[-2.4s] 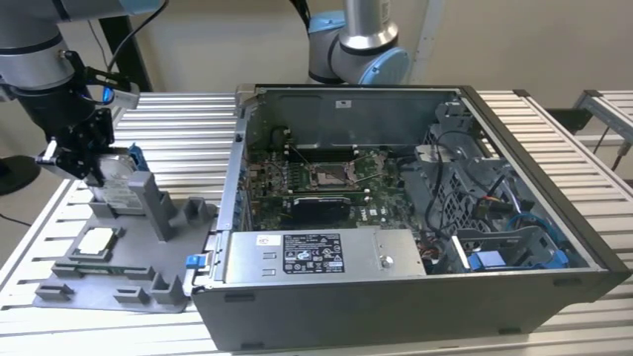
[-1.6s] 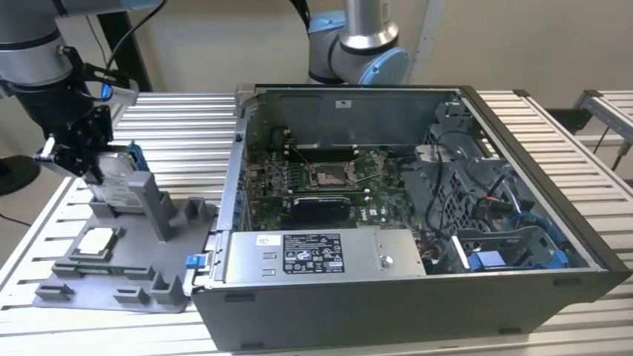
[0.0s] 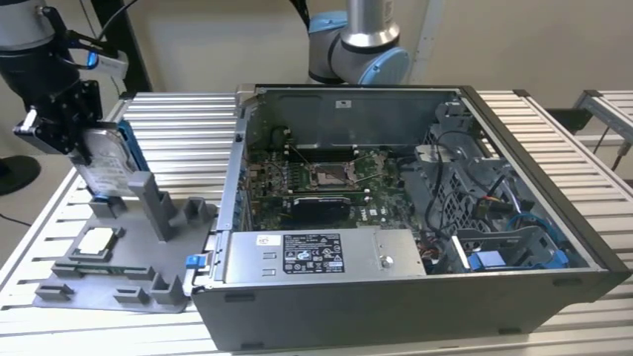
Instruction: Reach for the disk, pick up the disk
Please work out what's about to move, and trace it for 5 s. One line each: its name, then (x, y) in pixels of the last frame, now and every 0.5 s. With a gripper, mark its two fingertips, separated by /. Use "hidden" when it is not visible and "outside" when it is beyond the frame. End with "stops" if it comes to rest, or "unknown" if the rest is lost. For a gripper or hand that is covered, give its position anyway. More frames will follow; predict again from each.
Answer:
hard disk in blue caddy: (109, 161) (106, 155) (104, 149) (102, 143) (99, 137) (97, 132) (94, 127) (91, 121) (88, 115) (85, 109) (82, 103)
gripper: (91, 159)/(91, 159) (87, 152)/(87, 152) (84, 146)/(84, 146) (80, 140)/(80, 140) (77, 135)/(77, 135) (74, 129)/(74, 129) (71, 124)/(71, 124) (68, 119)/(68, 119) (65, 113)/(65, 113) (61, 106)/(61, 106) (57, 100)/(57, 100)

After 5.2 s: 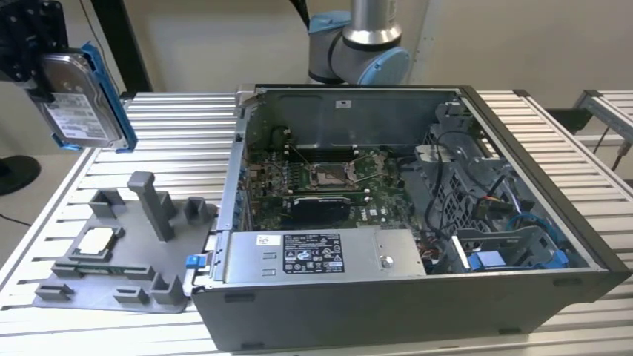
hard disk in blue caddy: (81, 101) (78, 94) (74, 88) (71, 82) (68, 76) (65, 69) (61, 62) (58, 57) (55, 50) (55, 47) (55, 43)
gripper: (55, 97)/(55, 97) (51, 90)/(51, 90) (48, 83)/(48, 83) (44, 77)/(44, 77) (41, 72)/(41, 72) (37, 66)/(37, 66) (33, 59)/(33, 59) (30, 53)/(30, 53) (26, 46)/(26, 46) (22, 39)/(22, 39) (19, 34)/(19, 34)

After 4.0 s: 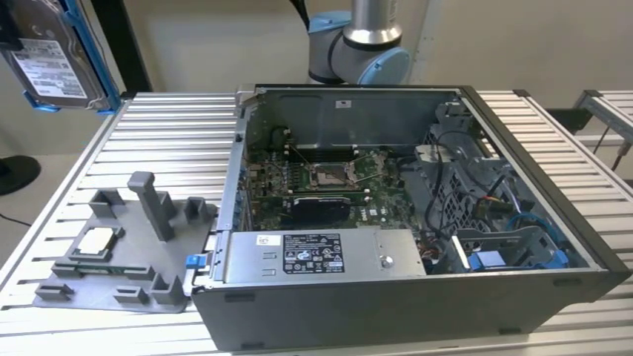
hard disk in blue caddy: (55, 50) (55, 47) (55, 43) (59, 41) (75, 41) (91, 41) (106, 41) (118, 41) (130, 41) (141, 41) (151, 41)
gripper: (26, 46)/(26, 46) (22, 39)/(22, 39) (19, 34)/(19, 34) (26, 34)/(26, 34) (44, 34)/(44, 34) (63, 34)/(63, 34) (81, 34)/(81, 34) (96, 34)/(96, 34) (109, 34)/(109, 34) (121, 34)/(121, 34) (132, 34)/(132, 34)

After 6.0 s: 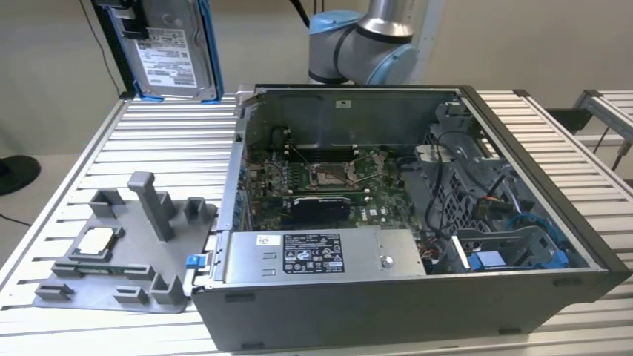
hard disk in blue caddy: (171, 41) (181, 41) (191, 41) (201, 41) (210, 41) (219, 41) (228, 41) (237, 41) (246, 41) (255, 41) (266, 41)
gripper: (154, 33)/(154, 33) (165, 33)/(165, 33) (176, 33)/(176, 33) (187, 33)/(187, 33) (198, 33)/(198, 33) (208, 33)/(208, 33) (218, 33)/(218, 33) (228, 33)/(228, 33) (237, 33)/(237, 33) (247, 33)/(247, 33) (258, 33)/(258, 33)

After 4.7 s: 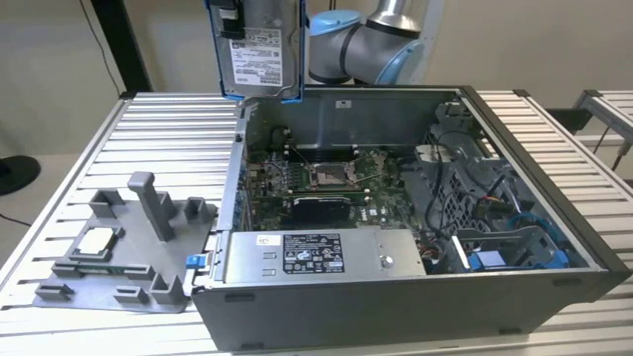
hard disk in blue caddy: (259, 41) (270, 41) (281, 41) (291, 41) (301, 41) (311, 41) (321, 41) (329, 41) (338, 41) (347, 41) (355, 41)
gripper: (251, 33)/(251, 33) (263, 33)/(263, 33) (274, 33)/(274, 33) (285, 33)/(285, 33) (296, 33)/(296, 33) (306, 33)/(306, 33) (315, 33)/(315, 33) (324, 33)/(324, 33) (333, 33)/(333, 33) (341, 33)/(341, 33) (349, 33)/(349, 33)

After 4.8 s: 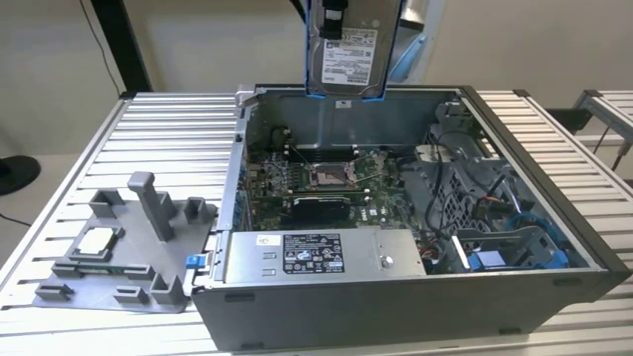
hard disk in blue caddy: (352, 41) (360, 41) (367, 41) (373, 41) (378, 41) (383, 41) (388, 41) (393, 41) (398, 41) (403, 41) (405, 41)
gripper: (346, 33)/(346, 33) (354, 33)/(354, 33) (361, 33)/(361, 33) (367, 33)/(367, 33) (372, 33)/(372, 33) (376, 33)/(376, 33) (381, 33)/(381, 33) (386, 33)/(386, 33) (392, 33)/(392, 33) (397, 33)/(397, 33) (401, 33)/(401, 33)

